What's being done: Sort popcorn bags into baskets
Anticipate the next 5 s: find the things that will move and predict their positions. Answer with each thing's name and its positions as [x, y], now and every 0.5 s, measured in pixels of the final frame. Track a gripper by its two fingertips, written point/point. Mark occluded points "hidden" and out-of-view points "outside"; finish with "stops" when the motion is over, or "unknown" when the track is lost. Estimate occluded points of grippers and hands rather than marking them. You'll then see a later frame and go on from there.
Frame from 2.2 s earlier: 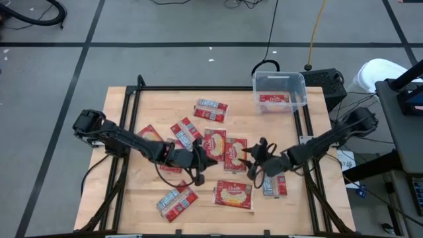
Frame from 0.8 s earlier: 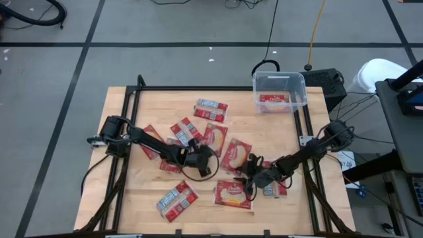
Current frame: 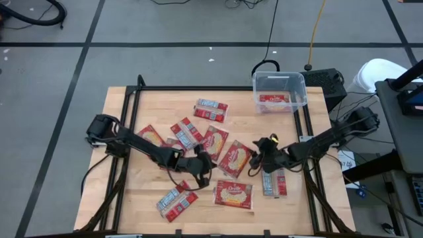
red popcorn bag: [235, 159] [234, 159] [233, 159] [230, 157] [236, 132] [250, 110] [265, 90] [280, 69] [277, 82] [274, 92] [274, 94]
robot's left gripper: [217, 166]/[217, 167] [218, 171]/[218, 172] [218, 167]/[218, 168] [215, 163]/[215, 164] [208, 155]/[208, 156] [207, 156]/[208, 157] [207, 156]/[208, 158] [210, 156]/[211, 157] [210, 156]/[211, 157] [210, 154]/[211, 155] [211, 130]/[211, 131]
robot's right gripper: [247, 148]/[252, 142] [246, 148]/[251, 144] [240, 155]/[243, 151] [239, 151]/[239, 151] [246, 129]/[246, 129] [272, 90]/[272, 90] [284, 74]/[284, 74] [286, 65]/[286, 65] [274, 75]/[274, 75] [253, 86]/[254, 85] [252, 90]/[254, 89]

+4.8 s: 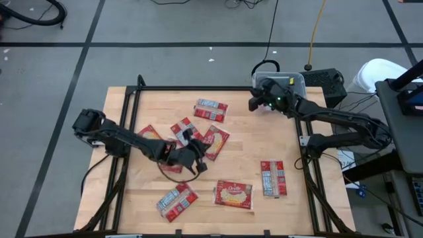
robot's left gripper: [211, 143]/[211, 144] [210, 125]/[211, 126] [211, 126]/[212, 128] [213, 109]/[213, 110] [212, 119]/[213, 120] [215, 126]/[215, 127] [219, 126]/[220, 127] [219, 125]/[220, 125] [210, 124]/[211, 124] stops
robot's right gripper: [250, 90]/[252, 89] [250, 90]/[252, 89] [256, 94]/[258, 93] [259, 84]/[261, 82] [256, 85]/[258, 85] [265, 78]/[267, 77] [262, 82]/[264, 82] [263, 95]/[268, 93] [264, 102]/[272, 97] [267, 105]/[275, 100] [270, 105]/[270, 104]

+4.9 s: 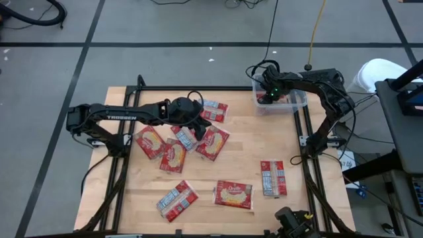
robot's left gripper: [211, 124]/[211, 125] [212, 121]/[213, 122] [211, 110]/[212, 110] [214, 102]/[214, 102] [211, 105]/[212, 106] [213, 114]/[214, 115] [212, 111]/[213, 112] [210, 106]/[211, 106] stops
robot's right gripper: [269, 105]/[272, 103] [268, 97]/[268, 97] [270, 88]/[270, 88] [270, 83]/[270, 83] [265, 92]/[267, 92] [262, 100]/[267, 95] [264, 109]/[269, 104] [265, 110]/[269, 105] [266, 107]/[266, 106] [265, 98]/[265, 98] [266, 94]/[266, 94]

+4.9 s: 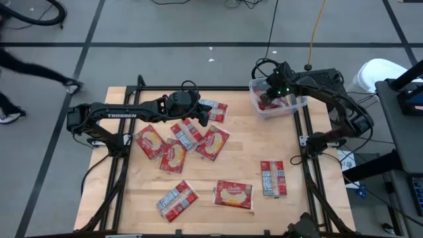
robot's right gripper: [266, 94]/[266, 94] [267, 94]/[267, 94] [272, 103]/[274, 102] [271, 106]/[280, 103] [270, 102]/[280, 100] [265, 106]/[274, 101] [265, 108]/[271, 103] [268, 103]/[268, 103] [267, 98]/[267, 98] [268, 99]/[268, 99] [269, 95]/[269, 95]

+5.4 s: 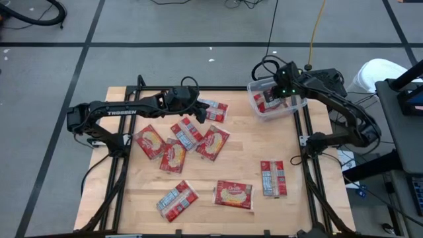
robot's right gripper: [271, 92]/[271, 92] [273, 97]/[273, 97] [267, 103]/[273, 101] [266, 104]/[271, 102] [268, 102]/[268, 102] [269, 96]/[269, 96] [270, 93]/[270, 93] [275, 97]/[278, 96] [272, 99]/[280, 97] [273, 100]/[283, 97] [267, 103]/[280, 98]

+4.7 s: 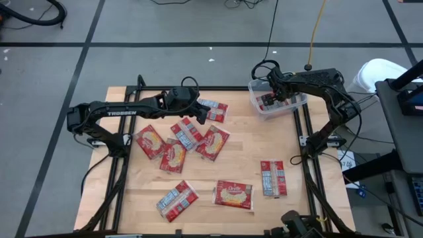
red popcorn bag: [272, 100] [270, 102] [270, 103] [269, 104] [268, 102] [265, 99] [261, 90] [253, 75] [248, 63] [250, 57] [251, 54]
clear plastic bin: [278, 97] [276, 99] [275, 99] [274, 100] [274, 99] [274, 99] [272, 99] [269, 97] stops
red popcorn bag: [274, 106] [273, 107] [272, 108] [272, 108] [272, 108] [272, 108] [270, 107] [266, 107] stops
robot's left gripper: [210, 108]/[210, 109] [211, 112]/[211, 113] [211, 113]/[211, 113] [210, 112]/[211, 113] [210, 110]/[210, 110] [209, 106]/[210, 107] [209, 103]/[210, 103] [213, 87]/[214, 88] [209, 73]/[212, 73] [219, 65]/[223, 69] [234, 56]/[235, 63]
robot's right gripper: [271, 101]/[282, 97] [267, 104]/[279, 100] [267, 106]/[275, 104] [271, 105]/[271, 105] [271, 99]/[271, 99] [271, 92]/[271, 92] [265, 81]/[265, 81] [262, 67]/[262, 67] [264, 57]/[264, 57] [270, 51]/[270, 51] [270, 52]/[270, 52]

